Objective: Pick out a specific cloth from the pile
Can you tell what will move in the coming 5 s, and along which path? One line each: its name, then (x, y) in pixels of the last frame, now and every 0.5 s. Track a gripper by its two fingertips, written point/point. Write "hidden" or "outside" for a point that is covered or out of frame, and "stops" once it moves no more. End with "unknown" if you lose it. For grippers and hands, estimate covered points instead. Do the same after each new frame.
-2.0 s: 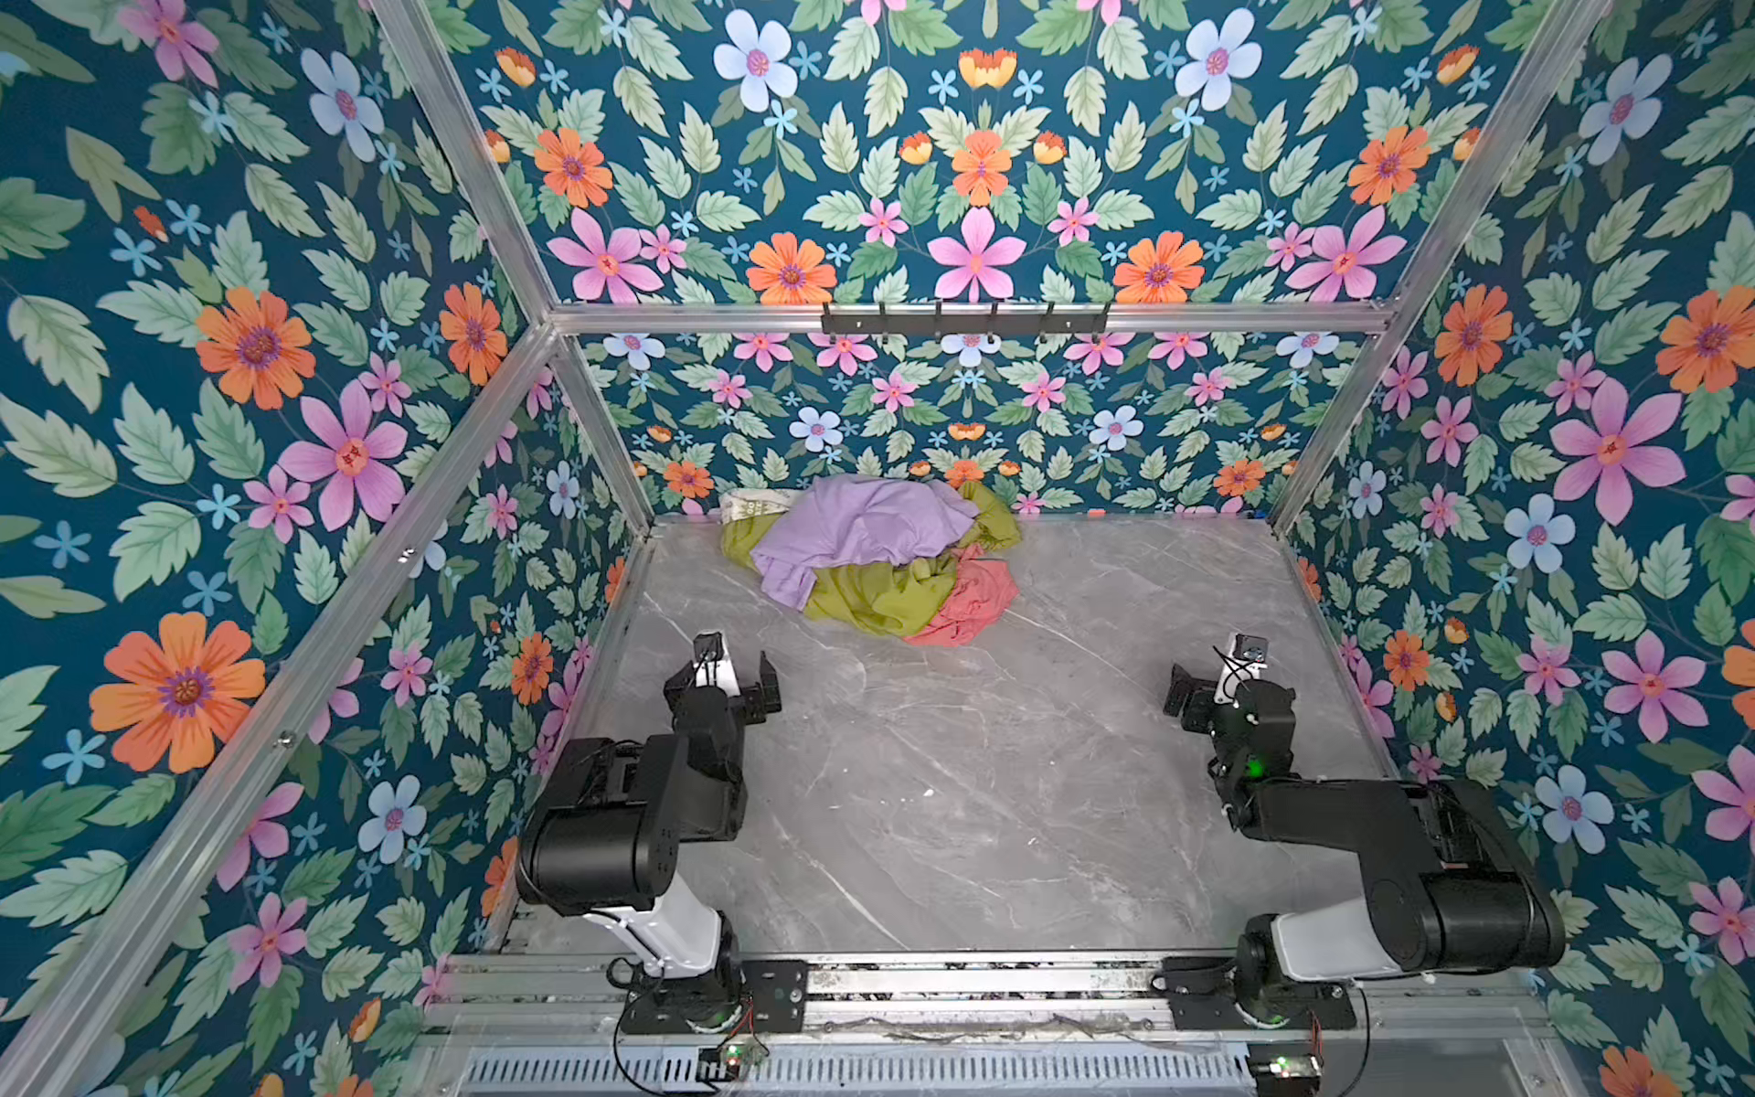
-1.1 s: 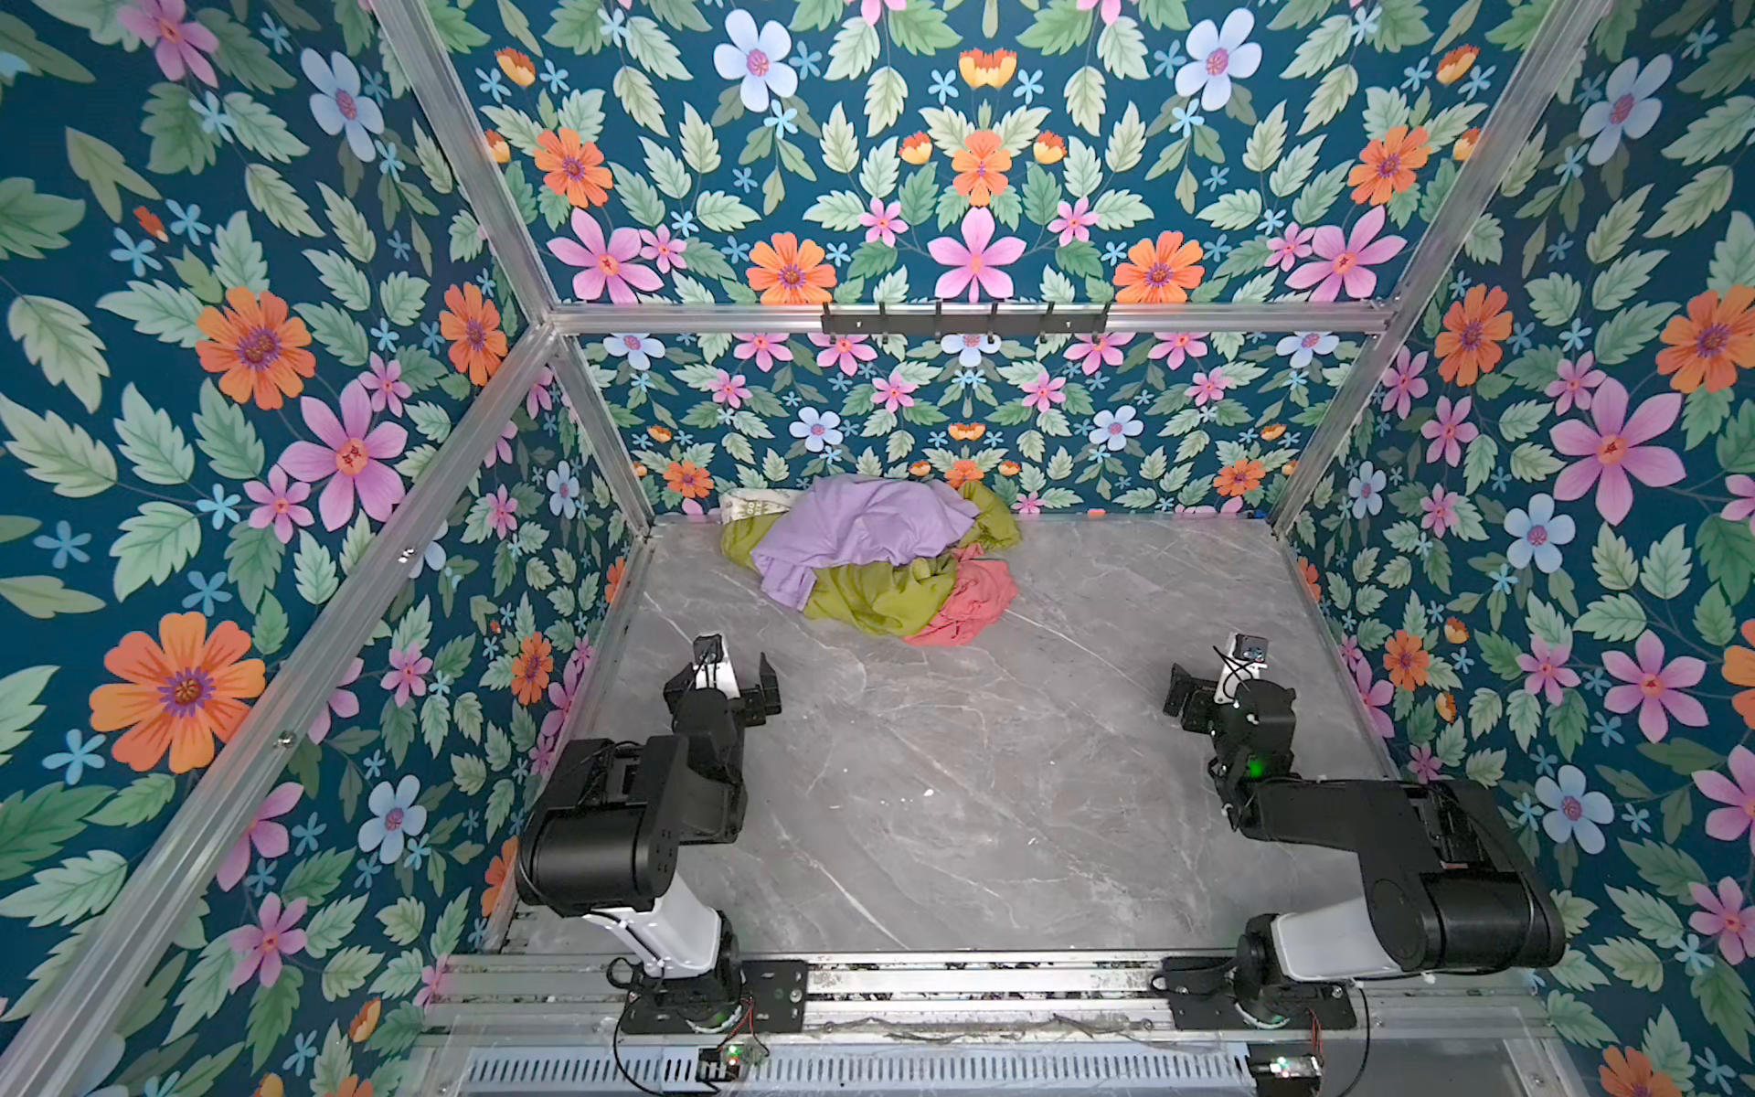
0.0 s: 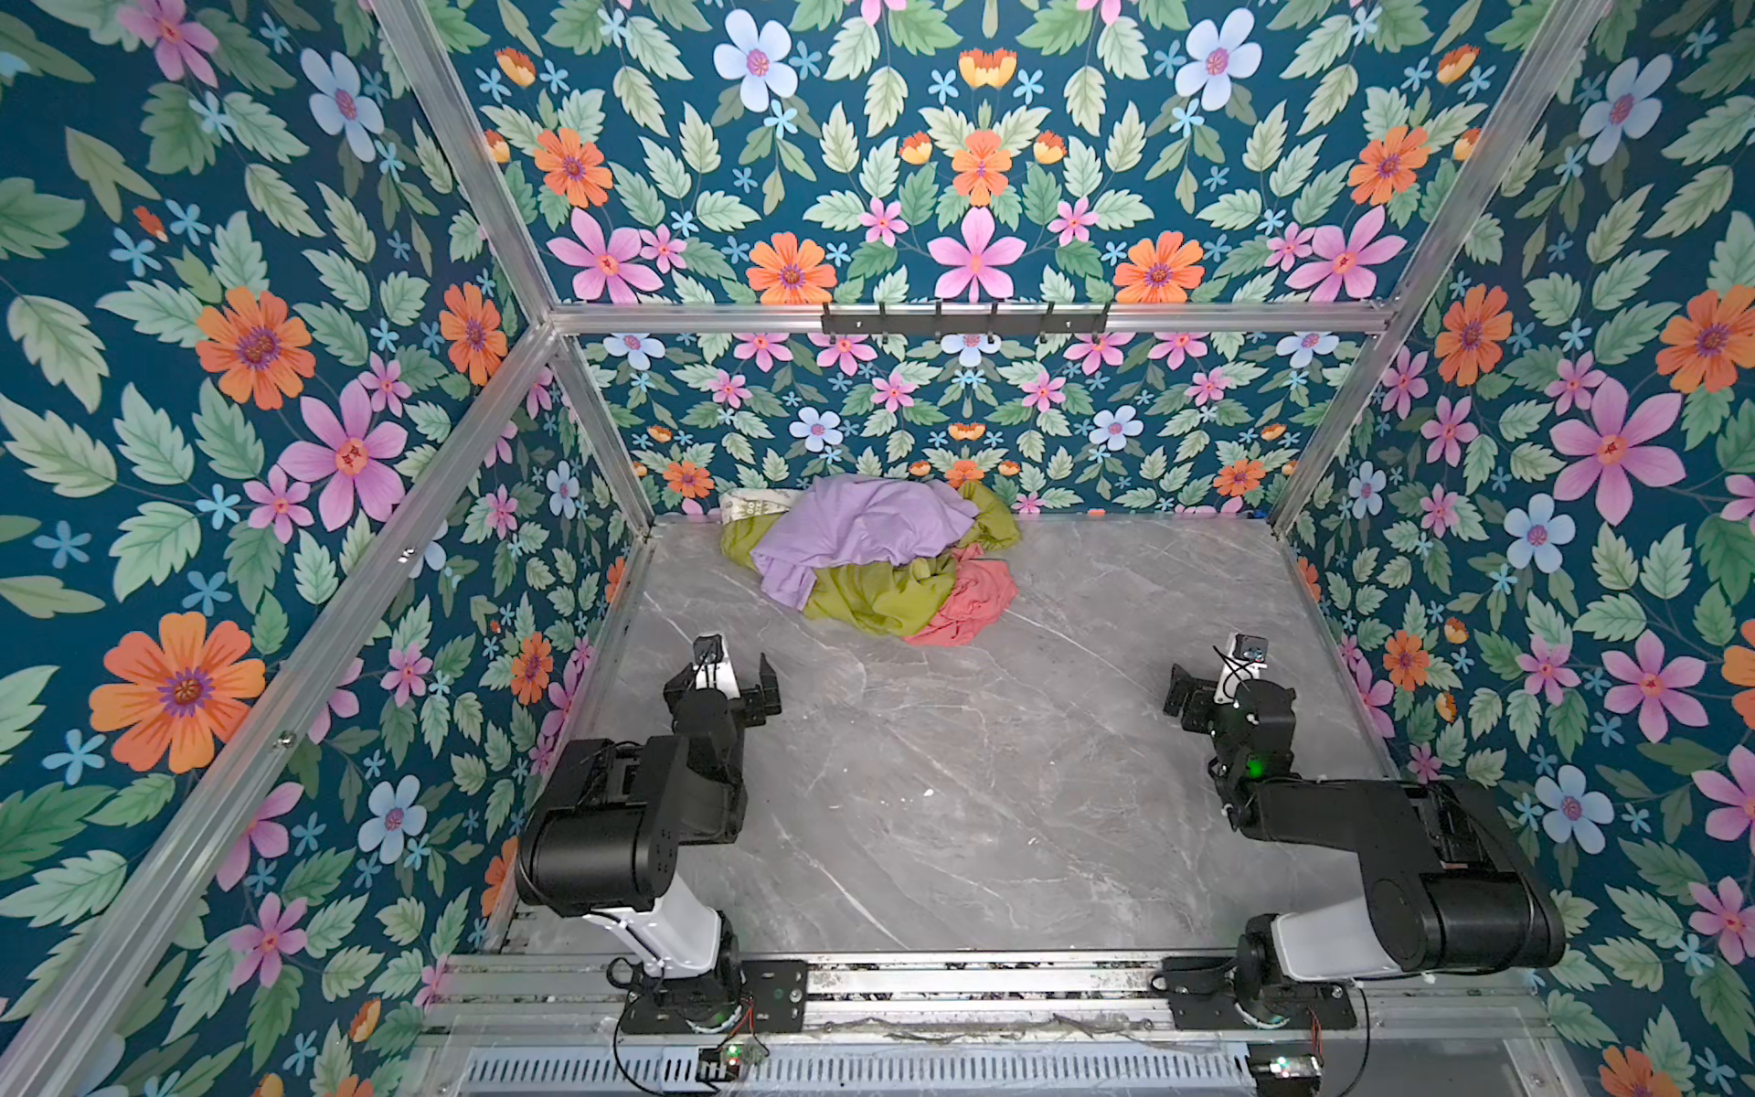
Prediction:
robot's left gripper: (690, 666)/(757, 658) (690, 666)/(757, 658) (690, 666)/(757, 658) (690, 666)/(757, 658) (690, 663)/(758, 655) (653, 650)/(723, 629) (658, 625)/(728, 601) (697, 633)/(759, 607) (766, 626)/(827, 611) (790, 626)/(850, 615) (793, 626)/(853, 615)
robot's right gripper: (1176, 670)/(1243, 680) (1176, 670)/(1243, 680) (1176, 670)/(1243, 680) (1176, 670)/(1243, 680) (1176, 670)/(1243, 680) (1186, 637)/(1257, 649) (1172, 622)/(1234, 649) (1105, 624)/(1155, 657) (1039, 606)/(1078, 638) (1006, 601)/(1032, 624) (998, 604)/(1018, 623)

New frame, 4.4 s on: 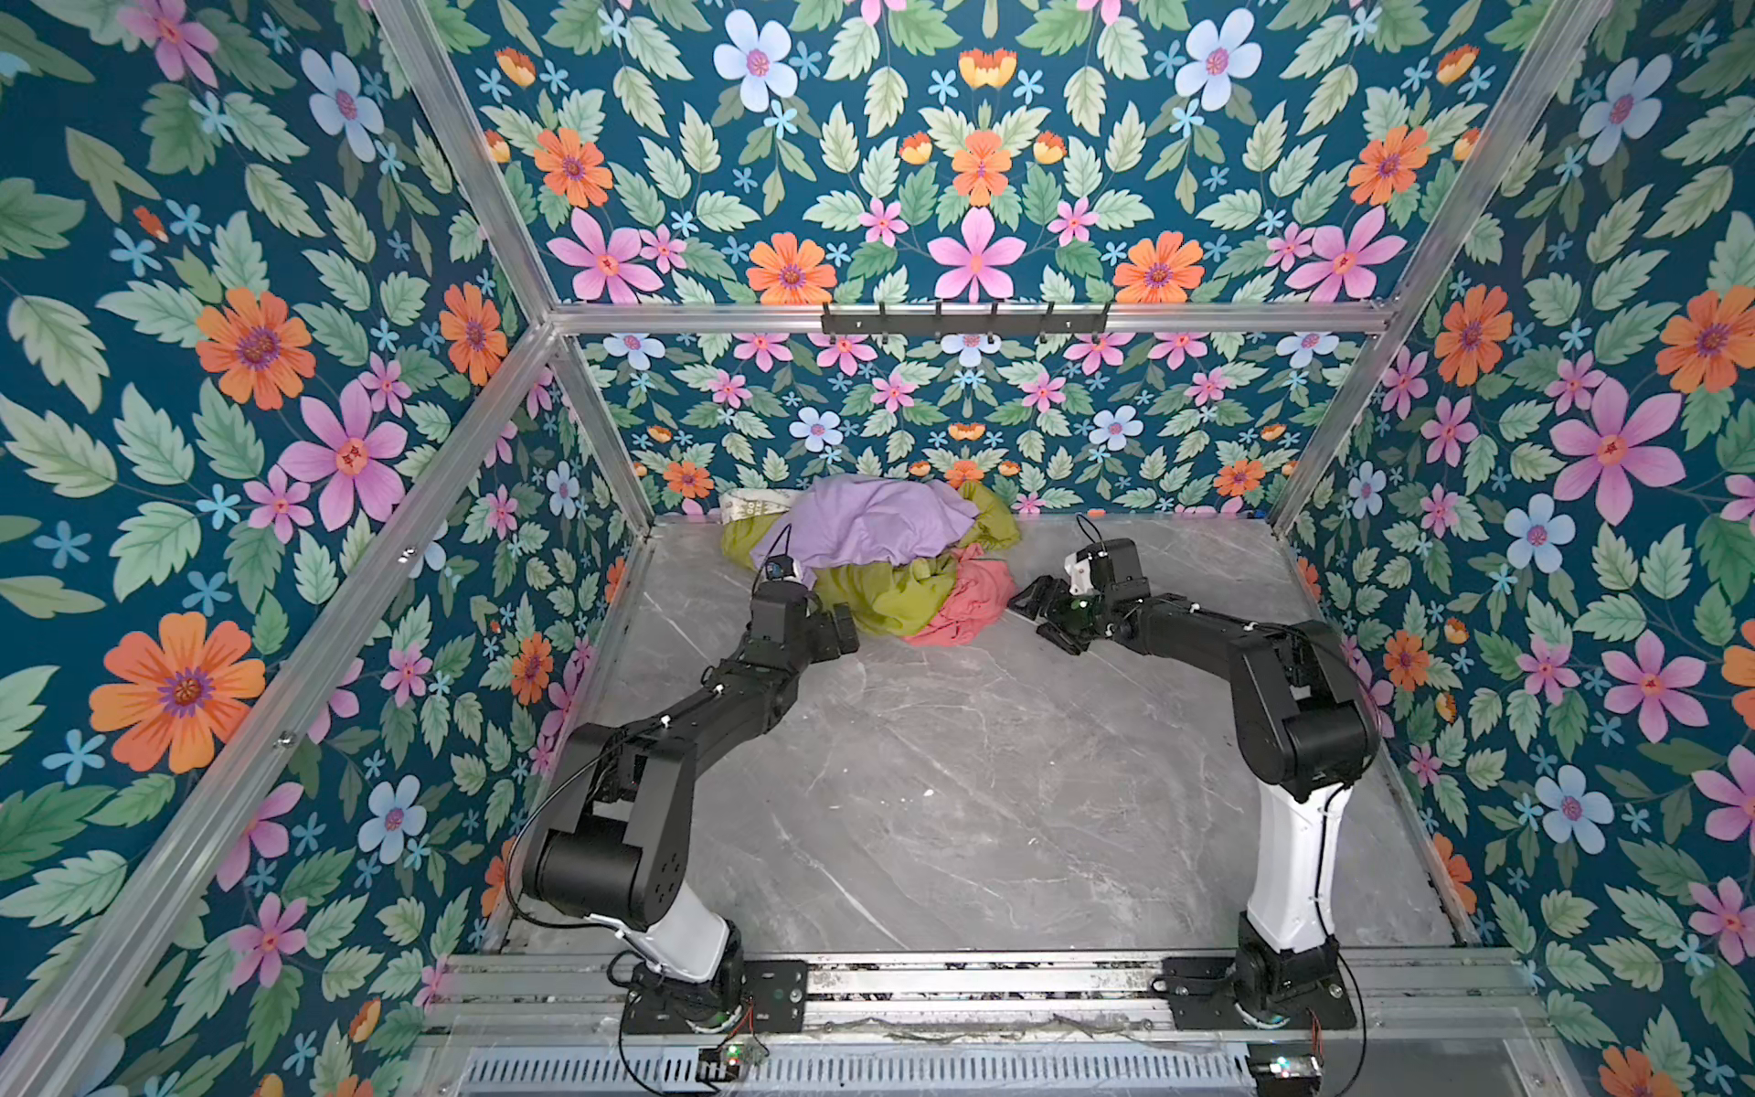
robot's right gripper: (1011, 603)/(1039, 627) (999, 604)/(1021, 624) (996, 599)/(1010, 613) (998, 602)/(1003, 608) (1000, 608)/(1001, 609) (1000, 595)/(1001, 596) (997, 571)/(999, 572) (983, 559)/(984, 560) (971, 539)/(972, 540) (963, 524)/(964, 525) (950, 503)/(951, 504)

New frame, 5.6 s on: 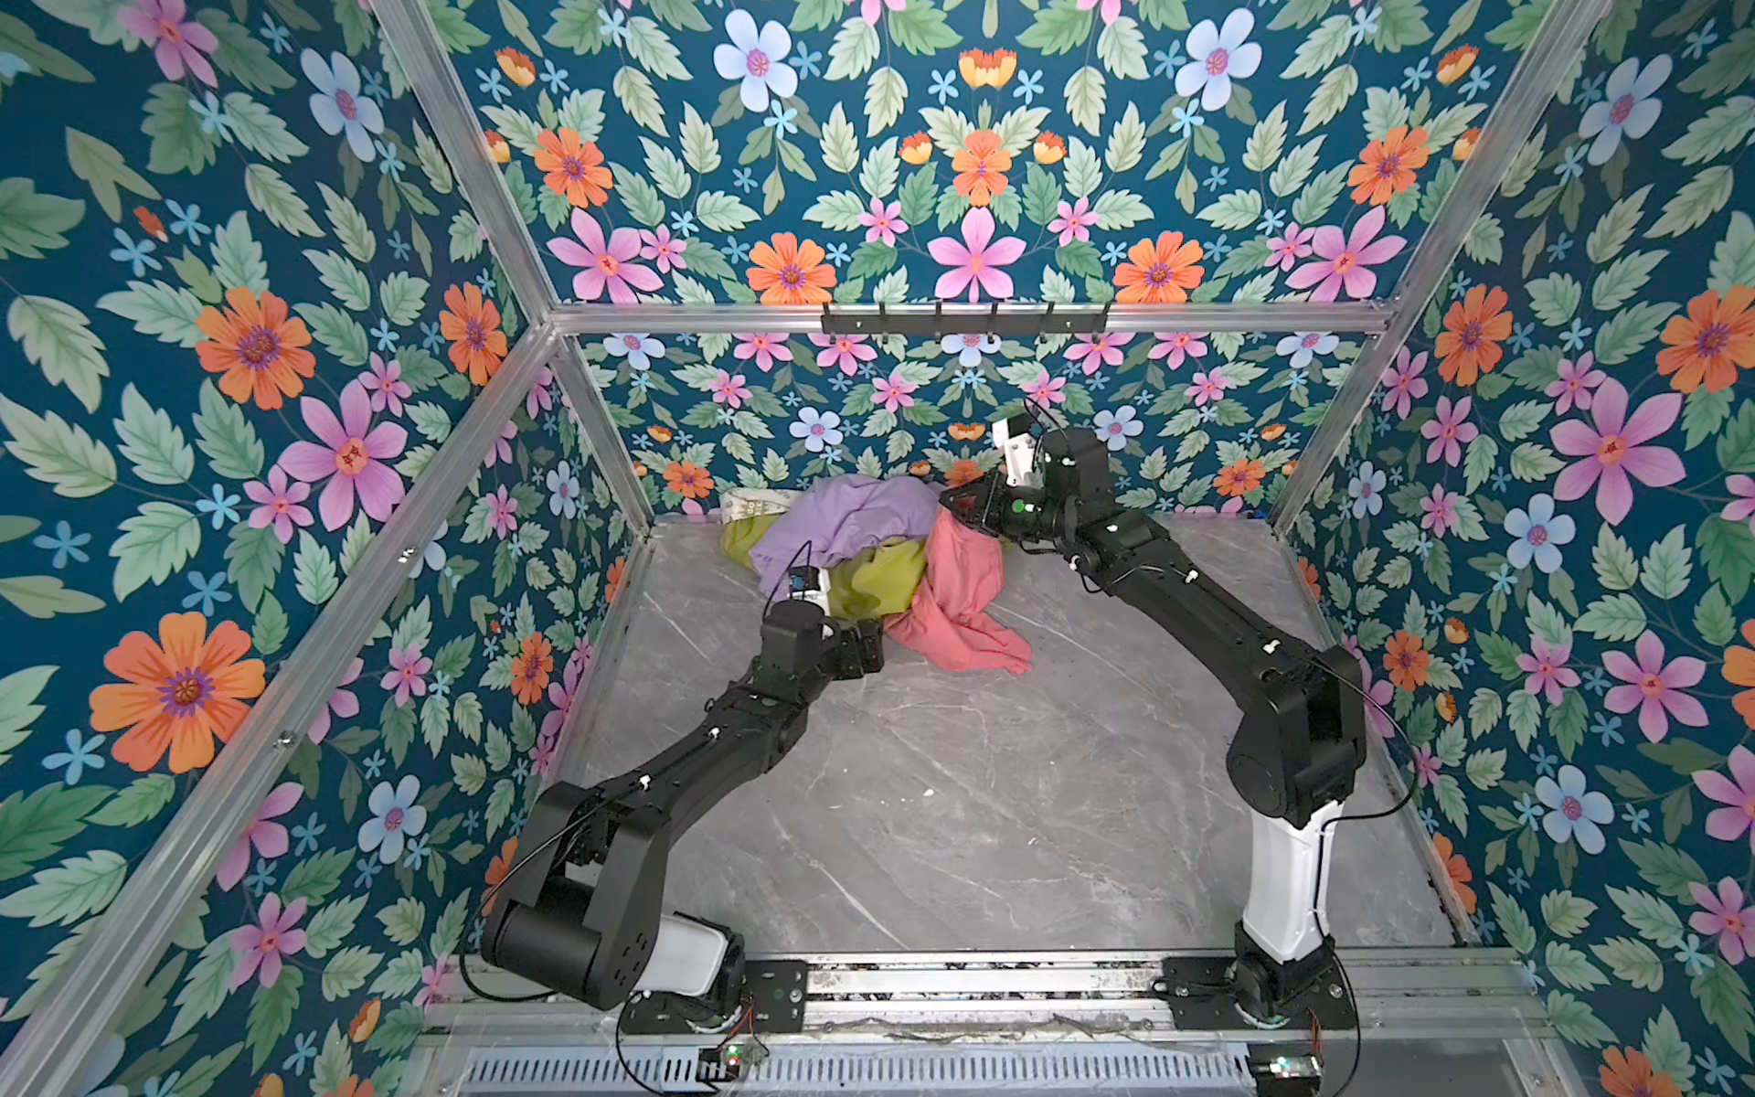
robot's left gripper: (824, 629)/(881, 624) (894, 627)/(937, 626) (906, 623)/(947, 622) (919, 623)/(939, 622) (927, 615)/(930, 615) (917, 602)/(918, 601) (907, 572)/(909, 572) (903, 559)/(905, 559) (899, 547)/(900, 547) (893, 541)/(895, 541) (892, 529)/(893, 529)

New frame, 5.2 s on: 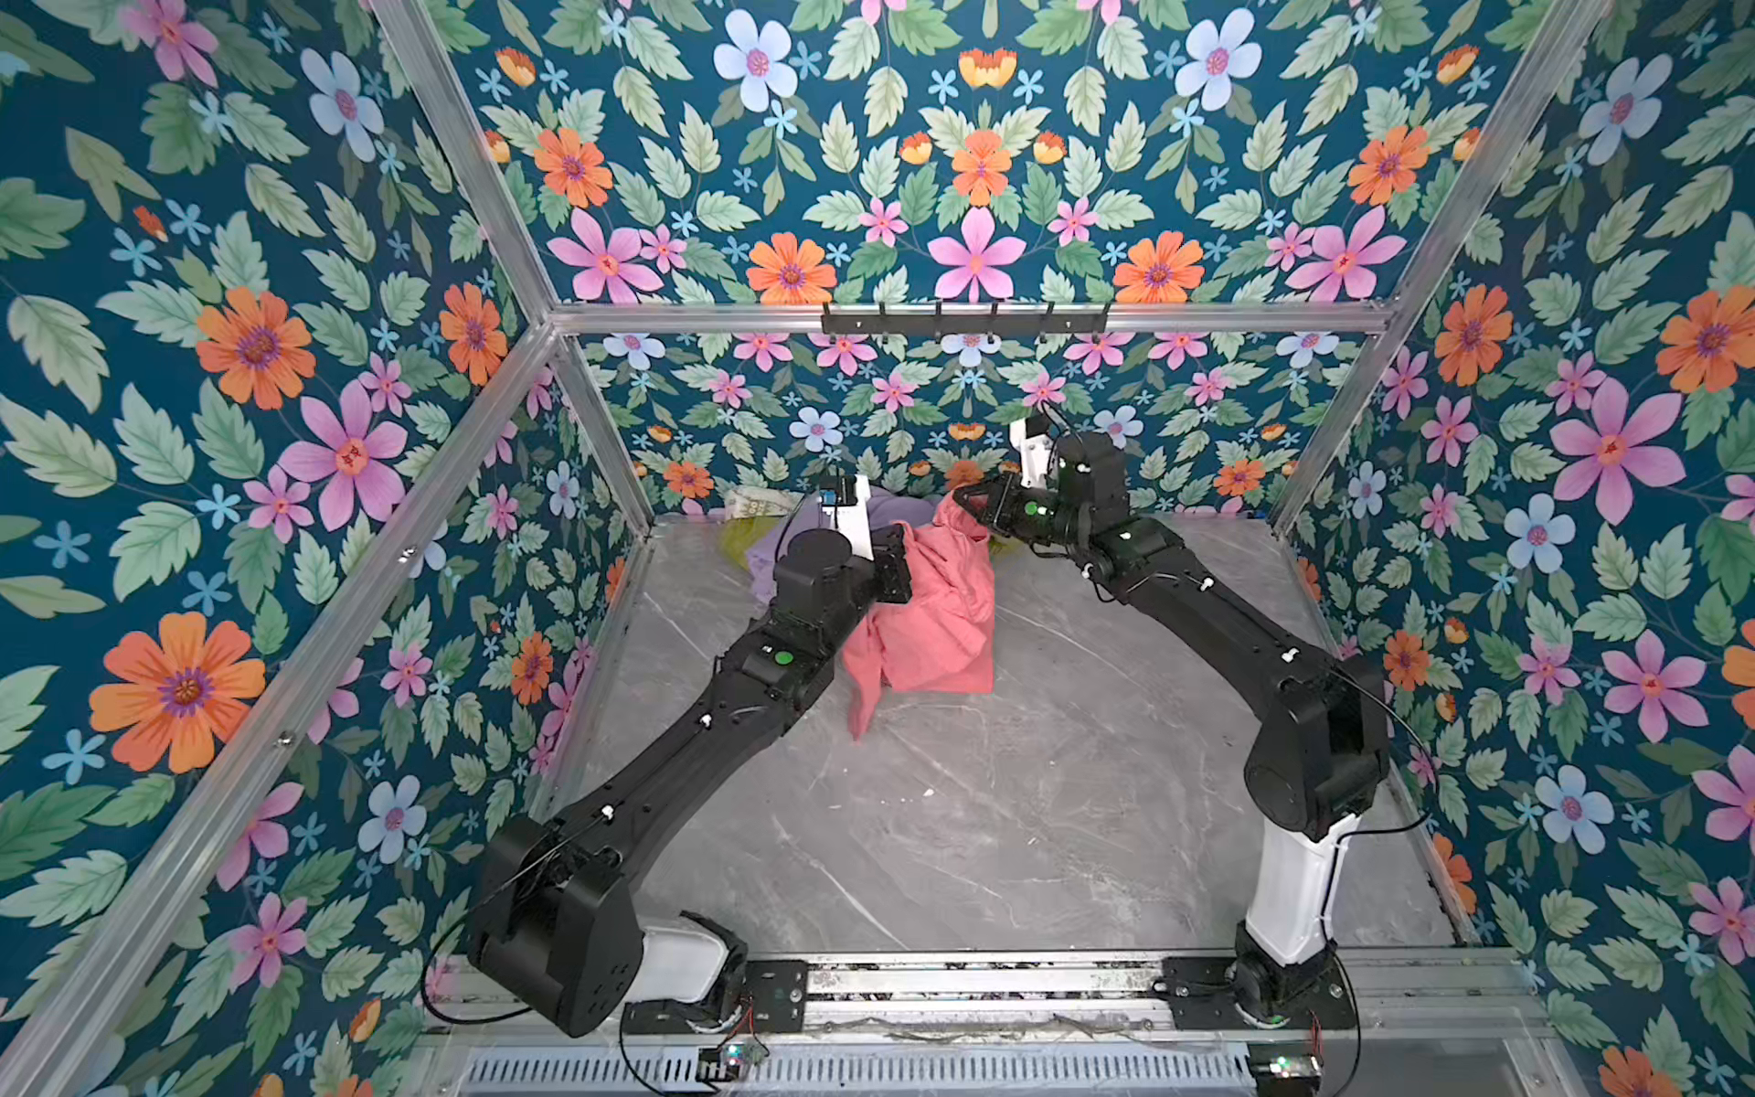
pink cloth: (924, 612) (932, 623) (933, 621) (926, 620) (920, 618) (926, 600) (934, 579) (954, 569) (1013, 584) (1090, 627) (1166, 680)
robot's left gripper: (900, 528)/(901, 528) (919, 523)/(920, 523) (921, 518)/(923, 519) (915, 509)/(917, 509) (910, 507)/(911, 507) (906, 487)/(907, 488) (898, 465)/(899, 465) (890, 449)/(891, 449) (919, 472)/(921, 472) (1021, 516)/(1022, 516) (1083, 560)/(1085, 560)
robot's right gripper: (957, 492)/(959, 493) (957, 487)/(958, 487) (957, 488)/(958, 489) (961, 488)/(962, 488) (967, 490)/(968, 490) (980, 479)/(982, 479) (1016, 462)/(1017, 462) (1060, 459)/(1062, 459) (1131, 470)/(1132, 470) (1213, 490)/(1214, 490) (1295, 509)/(1296, 508)

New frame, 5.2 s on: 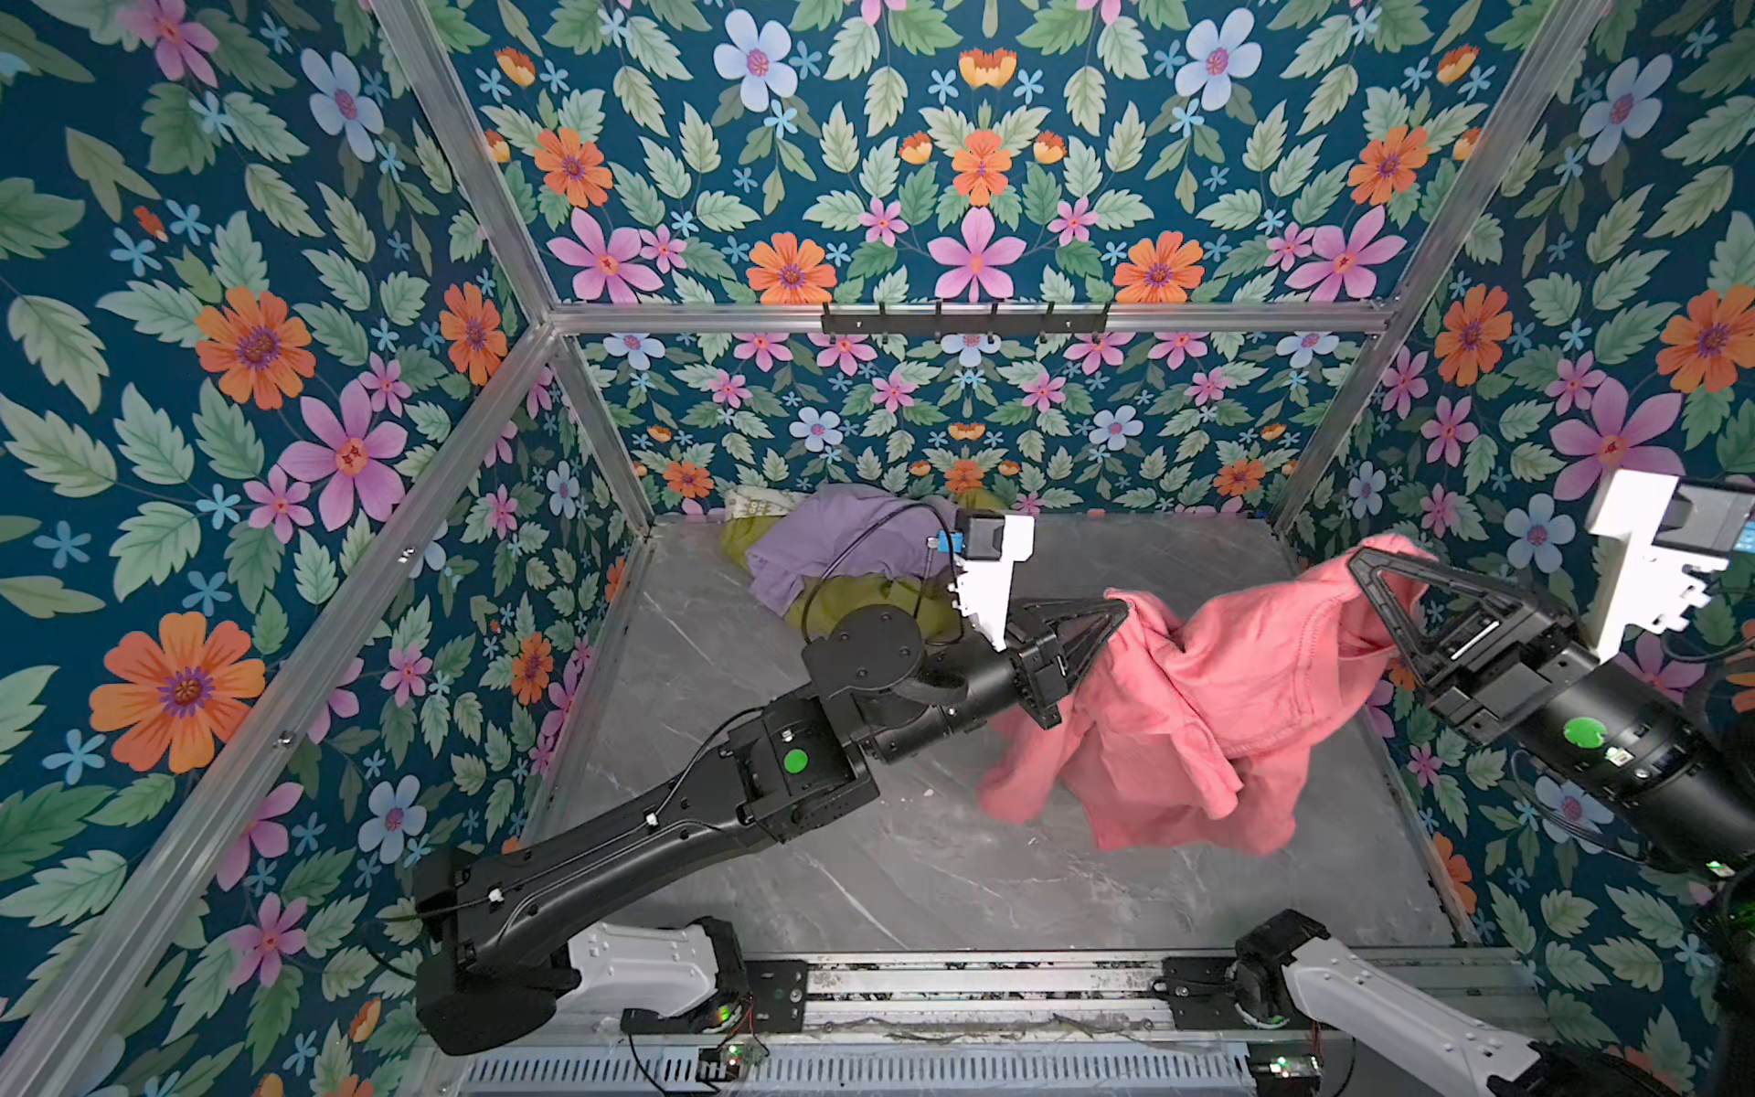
pink cloth: (1201, 705) (1149, 758) (1079, 784) (1051, 798) (1045, 804) (1047, 805) (1049, 806) (1047, 804) (1043, 802) (1038, 799) (996, 800)
robot's left gripper: (1123, 604)/(1124, 604) (1029, 665)/(1031, 665) (959, 721)/(960, 722) (948, 771)/(949, 771) (943, 774)/(959, 778) (937, 733)/(978, 747) (953, 766)/(994, 786) (946, 790)/(983, 804) (955, 792)/(990, 805) (955, 791)/(990, 804) (932, 786)/(969, 798)
robot's right gripper: (1344, 542)/(1345, 541) (1204, 616)/(1206, 616) (1131, 668)/(1133, 669) (1117, 797)/(1120, 798) (1129, 856)/(1131, 857) (1128, 850)/(1151, 860) (1124, 806)/(1182, 849) (1115, 807)/(1161, 852) (1113, 805)/(1132, 823) (1096, 773)/(1098, 774) (1015, 763)/(1017, 763)

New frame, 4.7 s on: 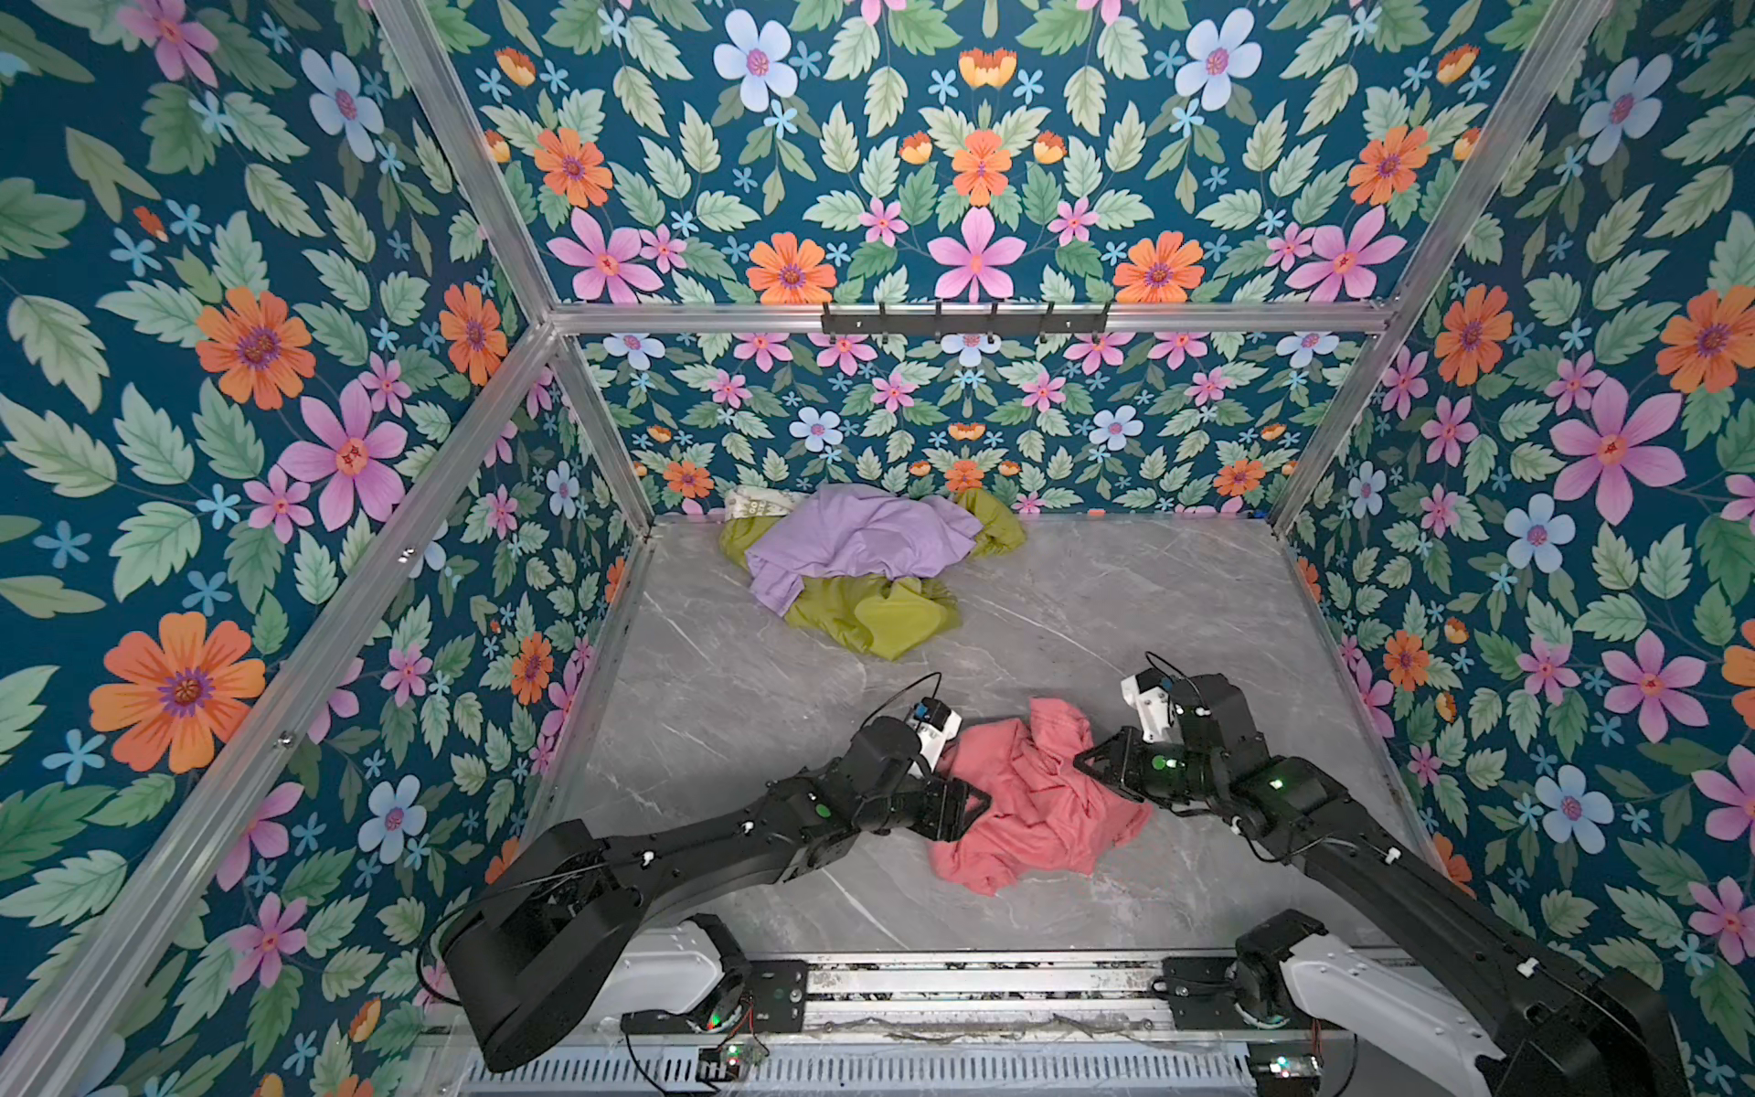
pink cloth: (1037, 798) (976, 801) (947, 805) (955, 805) (972, 805) stops
robot's left gripper: (954, 789)/(989, 803) (916, 785)/(954, 795) (856, 811)/(898, 808) (903, 798)/(921, 798) (908, 782)/(935, 786) (854, 778)/(889, 776) (832, 752)/(879, 751) (750, 728)/(826, 716) (659, 737)/(731, 718) (684, 690)/(750, 677) (690, 664)/(757, 655)
robot's right gripper: (1073, 763)/(1075, 764) (985, 766)/(987, 766) (945, 767)/(948, 767) (956, 760)/(958, 760) (968, 752)/(971, 751) (930, 795)/(932, 794) (926, 788)/(949, 779) (1022, 707)/(1076, 699) (1133, 727)/(1199, 718) (1174, 684)/(1245, 691) (1176, 667)/(1244, 677)

